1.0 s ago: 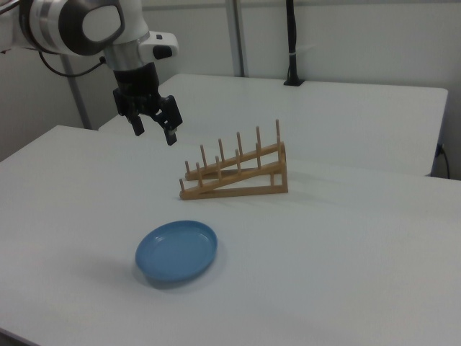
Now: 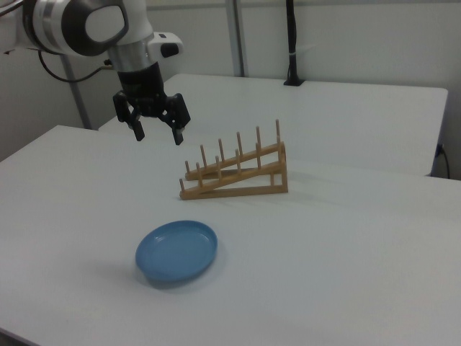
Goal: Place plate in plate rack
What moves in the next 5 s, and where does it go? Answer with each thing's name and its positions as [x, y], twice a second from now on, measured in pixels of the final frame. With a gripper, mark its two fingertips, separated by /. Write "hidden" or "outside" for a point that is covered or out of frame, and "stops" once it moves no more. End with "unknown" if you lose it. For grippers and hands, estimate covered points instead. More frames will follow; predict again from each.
blue plate: [176, 251] [176, 251] [176, 251] [176, 251] [181, 242] [188, 230] [191, 205] [191, 170] [192, 136] [196, 125] [202, 122]
gripper: [179, 143]/[144, 139] [219, 168]/[180, 171] [229, 214]/[196, 213] [233, 243]/[203, 239] [225, 251]/[208, 248] [224, 235]/[222, 235] [220, 202]/[219, 202] [208, 158]/[207, 158] [208, 124]/[207, 124] [212, 98]/[211, 98] [204, 111]/[204, 111]

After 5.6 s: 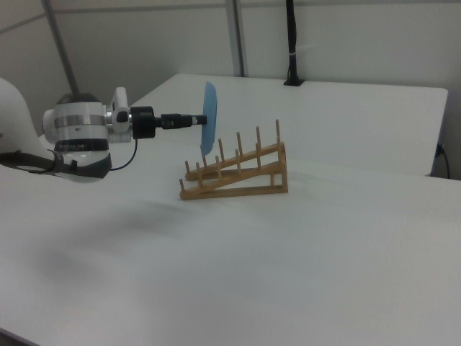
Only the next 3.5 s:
blue plate: [209, 119] [210, 135] [211, 150] stops
gripper: [206, 119]/[206, 119] [206, 131]/[206, 130] [207, 139]/[206, 138] [206, 136]/[201, 134] [193, 121]/[190, 111] [176, 127]/[173, 111] [167, 137]/[156, 120] [186, 136]/[155, 130]

